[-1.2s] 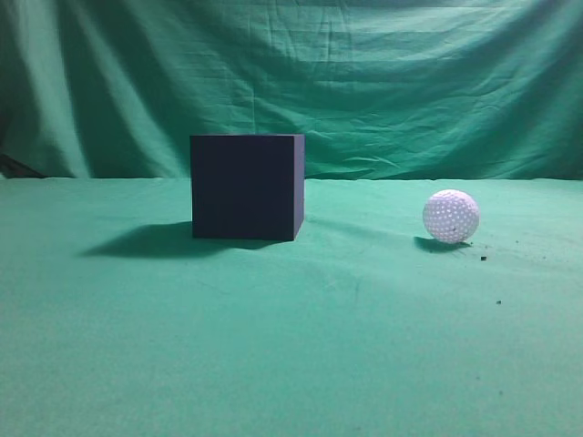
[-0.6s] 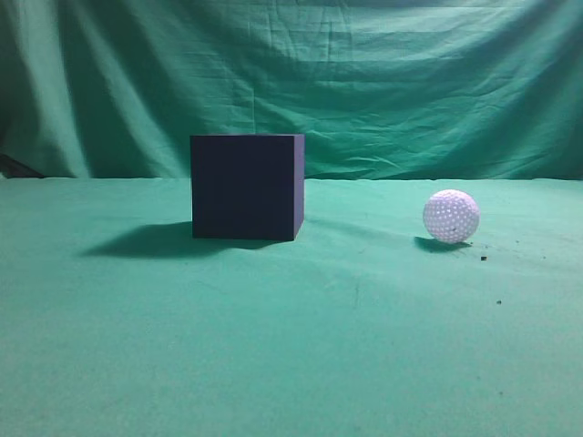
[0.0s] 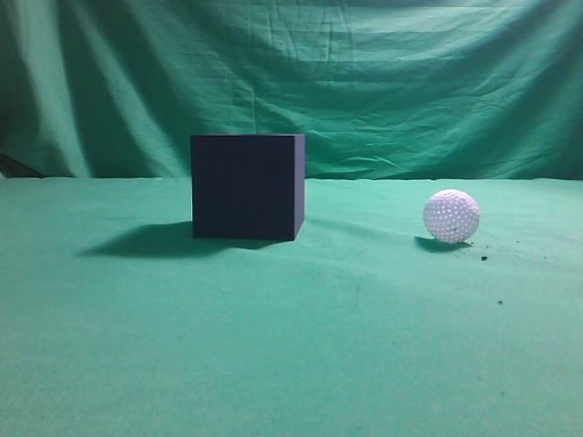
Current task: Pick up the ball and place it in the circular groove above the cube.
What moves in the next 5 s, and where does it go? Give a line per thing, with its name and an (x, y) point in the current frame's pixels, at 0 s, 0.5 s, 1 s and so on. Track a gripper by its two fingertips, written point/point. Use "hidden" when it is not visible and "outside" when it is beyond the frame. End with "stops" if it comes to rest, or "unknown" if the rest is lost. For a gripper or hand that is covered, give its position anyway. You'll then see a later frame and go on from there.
white dimpled ball: (451, 217) (451, 217) (451, 217) (451, 217) (451, 217) (450, 216) (392, 107) (292, 66) (253, 97) (252, 120) (251, 136)
robot's right gripper: outside outside outside (518, 114)/(535, 113) (422, 203)/(482, 196) (418, 228)/(454, 224) (384, 137)/(416, 137) (237, 55)/(269, 61) (231, 124)/(262, 126) (209, 54)/(259, 63) outside

